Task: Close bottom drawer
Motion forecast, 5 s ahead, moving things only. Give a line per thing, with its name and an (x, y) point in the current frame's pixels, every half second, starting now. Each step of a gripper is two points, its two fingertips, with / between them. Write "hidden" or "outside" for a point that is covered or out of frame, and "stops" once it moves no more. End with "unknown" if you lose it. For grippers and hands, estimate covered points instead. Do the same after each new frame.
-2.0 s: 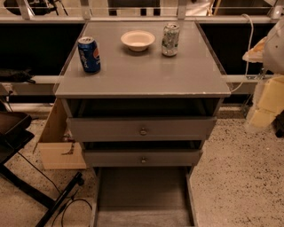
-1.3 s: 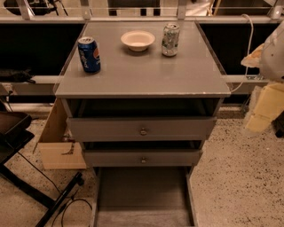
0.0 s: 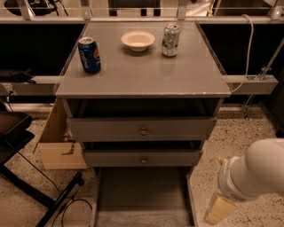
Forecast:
robot gripper with yellow fingers: (219, 160)/(209, 221) (216, 177)/(205, 225) (214, 183)/(203, 225) (209, 189)/(200, 225) (207, 199)/(198, 225) (204, 209)/(196, 225) (203, 212)/(195, 225) (200, 219)/(194, 225) outside outside outside

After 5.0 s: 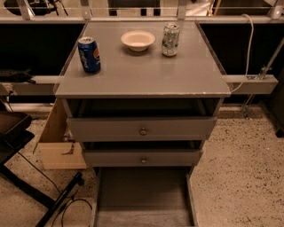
gray wooden drawer with knob: (144, 202) (144, 198) (144, 195) (144, 189) (144, 185) (144, 182) (143, 180) (144, 179) (144, 178) (144, 176) (143, 175)
robot gripper with yellow fingers: outside outside outside (160, 225)/(161, 225) (161, 225)/(162, 225) (160, 218)/(161, 220) (162, 213)/(162, 215) (158, 212)/(158, 215) (154, 211)/(154, 214) (155, 209)/(155, 211) (154, 207)/(154, 209)

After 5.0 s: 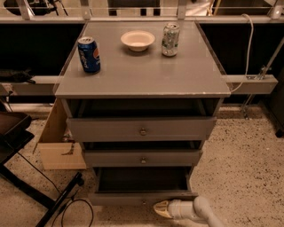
gray wooden drawer with knob: (143, 175) (143, 171) (143, 168) (143, 166) (143, 164) (143, 162) (143, 160) stops
robot gripper with yellow fingers: (154, 207)/(154, 209) (154, 203)/(155, 205) (156, 200)/(156, 202) (157, 194)/(158, 196) (159, 189)/(159, 191) (159, 188)/(160, 190) (159, 187)/(160, 189) (160, 183)/(158, 198) (162, 180)/(159, 207) (161, 182)/(158, 198) (159, 187)/(159, 189)

